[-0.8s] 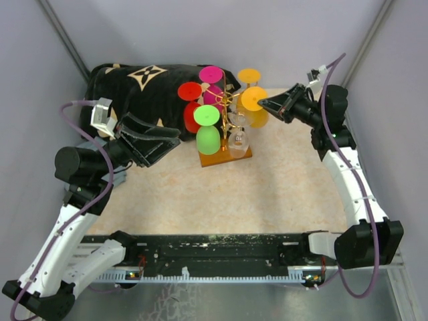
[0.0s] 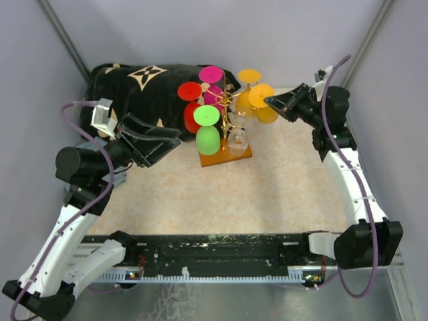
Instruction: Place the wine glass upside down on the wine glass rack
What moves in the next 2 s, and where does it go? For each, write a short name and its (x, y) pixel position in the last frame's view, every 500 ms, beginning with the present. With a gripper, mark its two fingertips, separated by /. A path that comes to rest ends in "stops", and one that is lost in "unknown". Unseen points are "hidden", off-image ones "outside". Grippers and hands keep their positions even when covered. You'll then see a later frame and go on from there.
orange wine glass: (265, 106) (262, 106) (258, 116) stops
robot's right gripper: (266, 99)/(266, 100) (264, 98)/(264, 99) (264, 94)/(268, 99) (271, 97)/(280, 104) (281, 106)/(295, 113)

